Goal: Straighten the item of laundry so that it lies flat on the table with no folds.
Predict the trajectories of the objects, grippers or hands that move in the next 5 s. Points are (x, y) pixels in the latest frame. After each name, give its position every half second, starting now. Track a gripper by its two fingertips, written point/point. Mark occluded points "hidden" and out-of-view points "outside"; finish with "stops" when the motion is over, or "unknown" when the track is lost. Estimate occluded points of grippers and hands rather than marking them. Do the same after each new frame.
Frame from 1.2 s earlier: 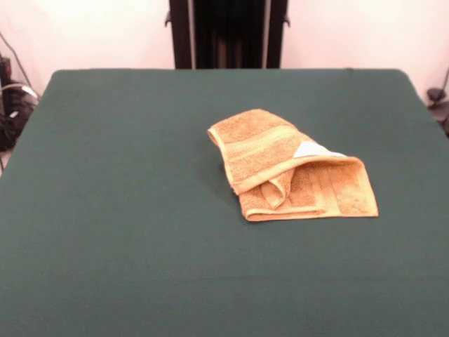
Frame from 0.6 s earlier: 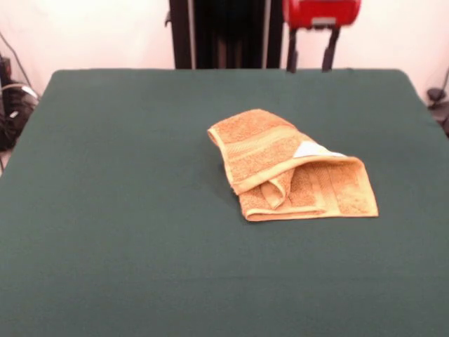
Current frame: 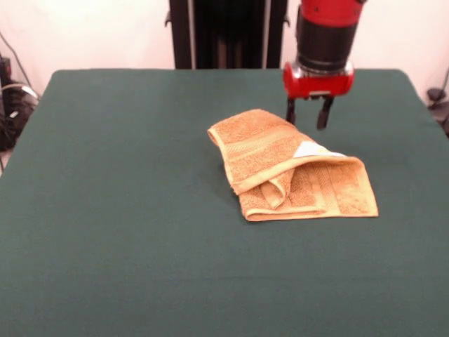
gripper: (319, 129)/(296, 130) (318, 143)/(296, 144) (318, 143)/(296, 144) (318, 143)/(296, 145) (318, 143)/(296, 145) (318, 143)/(296, 144) (321, 144)/(299, 145) (329, 141)/(305, 141) (332, 139)/(307, 139) (336, 142)/(310, 142) (339, 136)/(313, 137)

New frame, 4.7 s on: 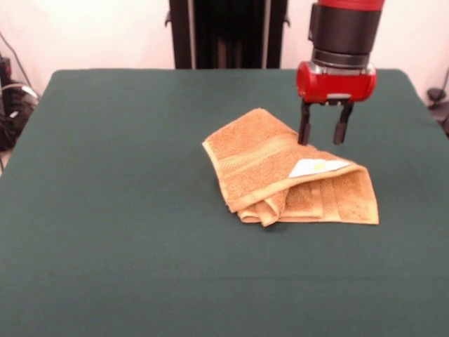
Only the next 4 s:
gripper: (336, 142)/(310, 142) (341, 132)/(314, 132) (344, 135)/(316, 135) (339, 167)/(307, 167) (317, 192)/(285, 191) (295, 203)/(264, 201) (290, 204)/(261, 203) (288, 197)/(261, 196) (283, 193)/(268, 192)

